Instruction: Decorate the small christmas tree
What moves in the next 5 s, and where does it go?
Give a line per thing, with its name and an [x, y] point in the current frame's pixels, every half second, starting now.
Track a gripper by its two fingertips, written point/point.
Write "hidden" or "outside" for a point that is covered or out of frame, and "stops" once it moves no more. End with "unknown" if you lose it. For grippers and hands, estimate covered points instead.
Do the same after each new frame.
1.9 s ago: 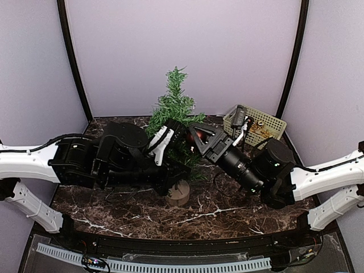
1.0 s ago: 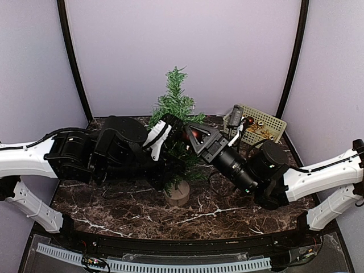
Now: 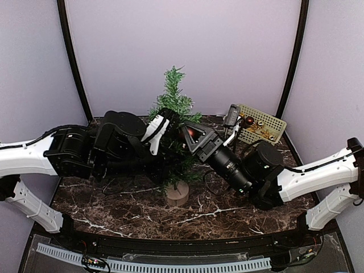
robot's left gripper: [180, 157]/[180, 157] [172, 153]/[173, 153] [178, 159]/[178, 159] [178, 161]/[178, 161] [176, 162]/[176, 162] [175, 156]/[175, 156] [175, 150]/[175, 150] [174, 149]/[174, 149] [176, 149]/[176, 149] [175, 150]/[178, 151] [164, 152]/[171, 156]

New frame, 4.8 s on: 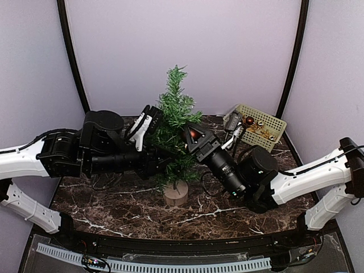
dark red ball ornament: [190, 135] [190, 135] [190, 135] [190, 135] [190, 135] [190, 135] [190, 136] [189, 138] [190, 141] [193, 145] [195, 150]
robot's left gripper: [168, 151]/[174, 155] [165, 148]/[170, 151] [173, 145]/[177, 147] [175, 145]/[178, 147] [177, 147]/[177, 147] [177, 144]/[177, 144] [176, 144]/[176, 144] [176, 146]/[176, 146] [175, 145]/[175, 145] [174, 145]/[174, 145] [170, 144]/[176, 146]
robot's right gripper: [185, 123]/[190, 127] [184, 123]/[190, 128] [184, 123]/[190, 128] [184, 123]/[190, 128] [184, 123]/[190, 128] [185, 123]/[190, 128] [185, 124]/[191, 128] [182, 127]/[188, 132] [181, 130]/[188, 134] [180, 130]/[188, 135] [191, 126]/[200, 133]

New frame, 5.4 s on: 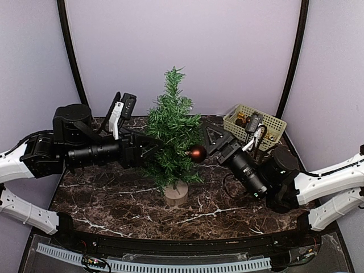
shiny gold ball ornament: [260, 124] [260, 124] [260, 124] [260, 124] [260, 124] [261, 124] [264, 120] [271, 103] [267, 95] [248, 102] [222, 113]
robot's left gripper: [152, 138]/[162, 143] [122, 126]/[136, 128] [108, 129]/[121, 128] [103, 136]/[116, 139] [103, 139]/[117, 143] [104, 140]/[117, 143] [104, 140]/[117, 144] [102, 132]/[115, 135] [114, 129]/[123, 134] [147, 136]/[153, 145] [176, 138]/[183, 151]
robot's right gripper: [203, 124]/[215, 132] [238, 103]/[259, 112] [261, 109]/[279, 115] [259, 117]/[271, 121] [259, 122]/[269, 124] [259, 121]/[268, 124] [259, 123]/[266, 125] [270, 96]/[279, 99] [261, 92]/[270, 95] [234, 103]/[241, 105] [219, 112]/[222, 110]

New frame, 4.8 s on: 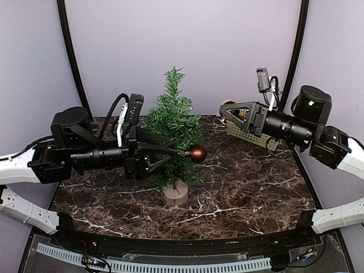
shiny gold ball ornament: [229, 109] [208, 121] [197, 123] [197, 119] [197, 117] [196, 113] [196, 110] [194, 108] [192, 107] stops
robot's left gripper: [170, 140]/[177, 153] [177, 133]/[184, 143] [182, 139]/[186, 146] [184, 137]/[184, 139] [178, 137]/[178, 137] [173, 135]/[173, 135] [175, 134]/[175, 134] [175, 130]/[175, 130] stops
robot's right gripper: [222, 109]/[226, 109] [200, 124]/[204, 119] [188, 126]/[193, 120] [188, 122]/[193, 116] [187, 119]/[193, 114] [182, 116]/[190, 111] [184, 111]/[193, 107] [184, 108]/[193, 104] [181, 109]/[191, 105] stops

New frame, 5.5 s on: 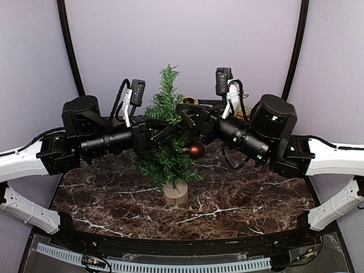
robot's left gripper: [173, 124]/[173, 124] [172, 122]/[172, 122] [171, 118]/[171, 118] [173, 123]/[173, 123] [167, 124]/[173, 126] [146, 125]/[153, 128] [129, 124]/[137, 124] [133, 129]/[142, 129] [141, 129]/[149, 130] [119, 134]/[130, 131] [123, 184]/[134, 180]
robot's right gripper: [177, 107]/[189, 103] [178, 104]/[190, 100] [177, 106]/[189, 102] [179, 109]/[191, 106] [181, 111]/[199, 104] [198, 102]/[216, 98] [204, 91]/[223, 91] [191, 109]/[209, 103] [201, 105]/[218, 98] [221, 109]/[239, 112] [211, 155]/[221, 159]

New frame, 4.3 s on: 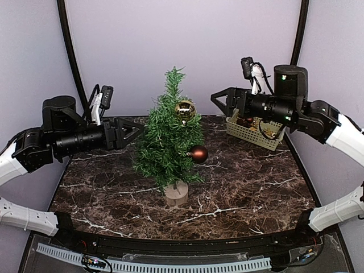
small christmas tree: [171, 142] [171, 142] [171, 142] [171, 142] [175, 141] [179, 138] [180, 138] [180, 138] [180, 138] [182, 136] [183, 134]
dark red ball ornament: [199, 154] [199, 154] [199, 154] [199, 154] [205, 150] [208, 128] [210, 131] [210, 131] [210, 131] [209, 126] [208, 120]
shiny gold ball ornament: [185, 110] [185, 110] [185, 110] [185, 110] [191, 109] [196, 97] [198, 98] [198, 98] [198, 98] [199, 95] [200, 92]
robot's left gripper: [132, 129]/[143, 128] [116, 166]/[128, 162] [142, 194]/[150, 190] [161, 194]/[168, 190] [167, 195]/[170, 192] [175, 197]/[178, 195] [165, 191]/[170, 188] [158, 186]/[167, 183] [166, 187]/[173, 185] [170, 185]/[173, 184] [173, 186]/[176, 185]
robot's right gripper: [213, 98]/[232, 98] [217, 143]/[229, 147] [194, 172]/[202, 175] [185, 181]/[191, 183] [184, 182]/[189, 184] [178, 173]/[184, 175] [193, 165]/[203, 167] [195, 175]/[205, 178] [189, 182]/[197, 186] [188, 177]/[194, 180] [187, 169]/[194, 171]

